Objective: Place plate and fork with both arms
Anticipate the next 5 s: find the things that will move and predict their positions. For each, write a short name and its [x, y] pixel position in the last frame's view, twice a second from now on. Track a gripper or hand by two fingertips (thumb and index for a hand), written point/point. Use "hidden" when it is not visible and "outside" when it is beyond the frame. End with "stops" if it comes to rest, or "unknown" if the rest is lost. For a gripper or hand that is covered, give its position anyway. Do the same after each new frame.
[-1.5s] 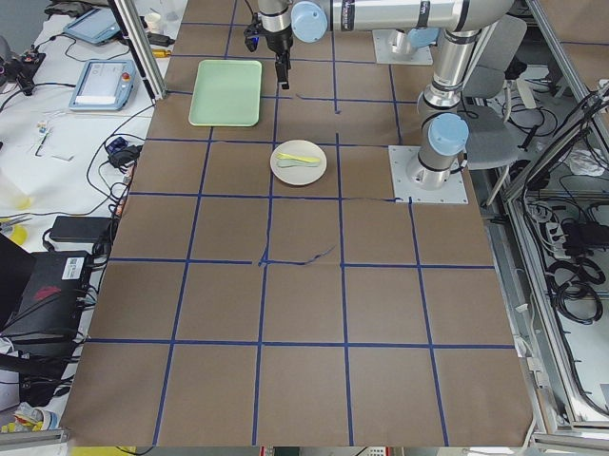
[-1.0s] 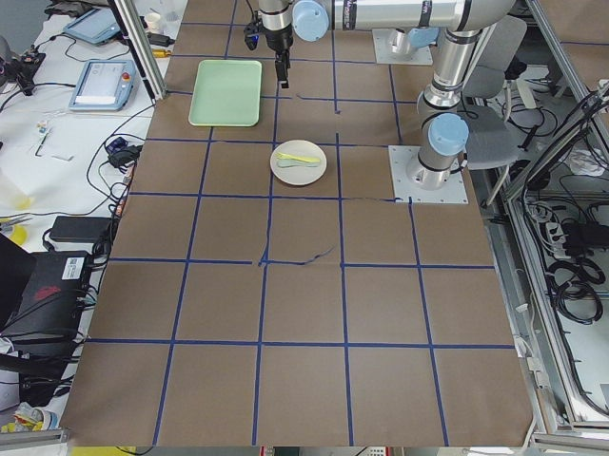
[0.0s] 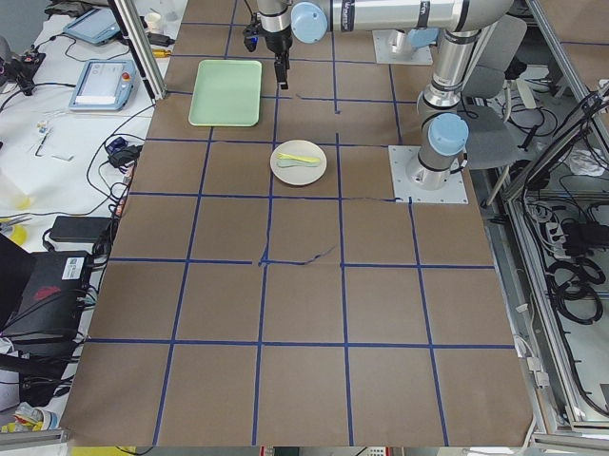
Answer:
round white plate: [298, 162] [298, 162] [298, 162] [298, 162] [298, 162] [298, 162] [298, 162] [298, 162] [295, 162] [283, 154] [265, 134]
yellow plastic fork: [298, 158] [298, 158] [298, 158] [298, 158] [298, 158] [298, 158] [298, 158] [298, 158] [295, 157] [284, 150] hidden
pale green spoon: [297, 163] [297, 163] [297, 163] [297, 163] [297, 163] [297, 163] [297, 163] [297, 163] [294, 163] [283, 156] hidden
person's left hand: outside outside outside [577, 306]/[586, 312] [513, 245]/[520, 252] [502, 210]/[509, 218] [516, 199]/[523, 208] [517, 194]/[524, 203] [513, 180]/[519, 189] [498, 168]/[505, 176] [491, 156]/[498, 164]
robot's left gripper: [285, 89]/[286, 71] [283, 90]/[285, 71] [283, 90]/[285, 72] [284, 92]/[285, 74] [283, 136]/[282, 115] [297, 177]/[293, 155] [305, 186]/[302, 165] [302, 192]/[300, 172] [301, 187]/[301, 181] [287, 180]/[287, 179] [262, 146]/[262, 145]
robot's right gripper: [288, 5]/outside [289, 6]/outside [288, 6]/outside [288, 8]/outside [291, 12]/outside [292, 15]/[292, 1] stops

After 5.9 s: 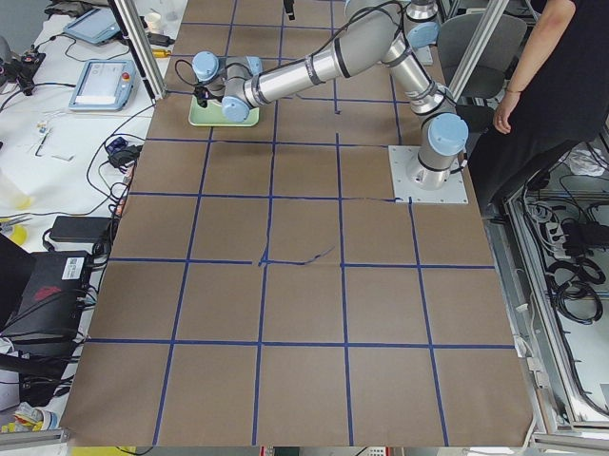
person's left hand: [495, 123]/[503, 133] [492, 113]/[500, 122] [489, 103]/[497, 112] [486, 103]/[494, 112] [486, 101]/[493, 111] [484, 111]/[490, 120] [480, 138]/[485, 146] [480, 160]/[483, 168] [509, 143]/[513, 150] [534, 128]/[538, 135] outside
person's right hand: outside outside outside outside outside outside outside [533, 45]/[539, 54] outside outside [515, 183]/[521, 188]
robot's left gripper: [234, 108]/[234, 107] [237, 105]/[237, 105] [232, 104]/[231, 101] [231, 107]/[229, 88] [249, 111]/[249, 92] [261, 116]/[262, 97] [265, 120]/[266, 100] [266, 121]/[267, 101] [268, 122]/[269, 102] stops
robot's right gripper: [292, 19]/[291, 4] [292, 20]/[292, 5] [290, 20]/[290, 5] [270, 28]/[271, 14] [242, 45]/[245, 33] [231, 62]/[234, 54] [228, 75]/[231, 70] [230, 82]/[233, 76] [232, 86]/[235, 80] stops

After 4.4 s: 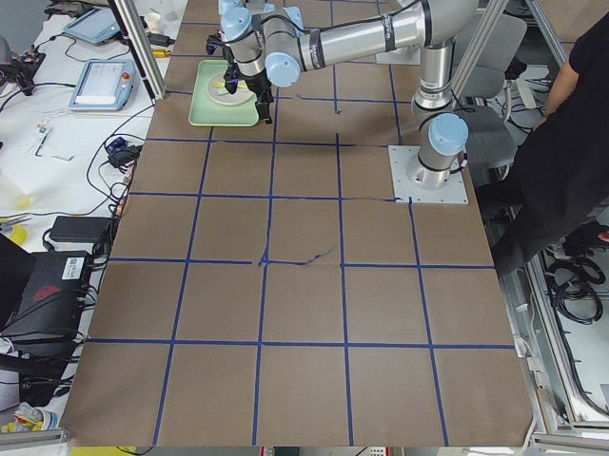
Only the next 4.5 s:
yellow plastic fork: [230, 85] [229, 80] [228, 68] [226, 56] [229, 62] [232, 69] stops
person's left hand: [534, 128]/[538, 135] outside outside outside outside [512, 87]/[519, 96] [511, 87]/[518, 97] [509, 87]/[518, 98] [512, 83]/[520, 91] [516, 77]/[522, 83]
person's right hand: outside [516, 182]/[522, 187] [506, 197]/[508, 203] [496, 212]/[492, 221] [499, 184]/[495, 191] [502, 153]/[499, 159] [516, 86]/[520, 89] [530, 19]/[540, 19] [526, 39]/[535, 42] [518, 76]/[525, 84]
robot's left gripper: [270, 123]/[271, 104] [270, 124]/[271, 104] [270, 124]/[271, 105] [270, 124]/[271, 105] [270, 124]/[271, 104] [270, 124]/[271, 104] [269, 122]/[270, 102] [268, 112]/[267, 93] [273, 103]/[271, 85] [276, 96]/[275, 78]
robot's right gripper: [233, 88]/[235, 82] [234, 85]/[234, 83] [230, 73]/[230, 72] [228, 60]/[229, 59] [233, 68]/[233, 67] [233, 66]/[234, 60] [240, 43]/[240, 30] [262, 16]/[262, 2] [277, 8]/outside [282, 9]/outside

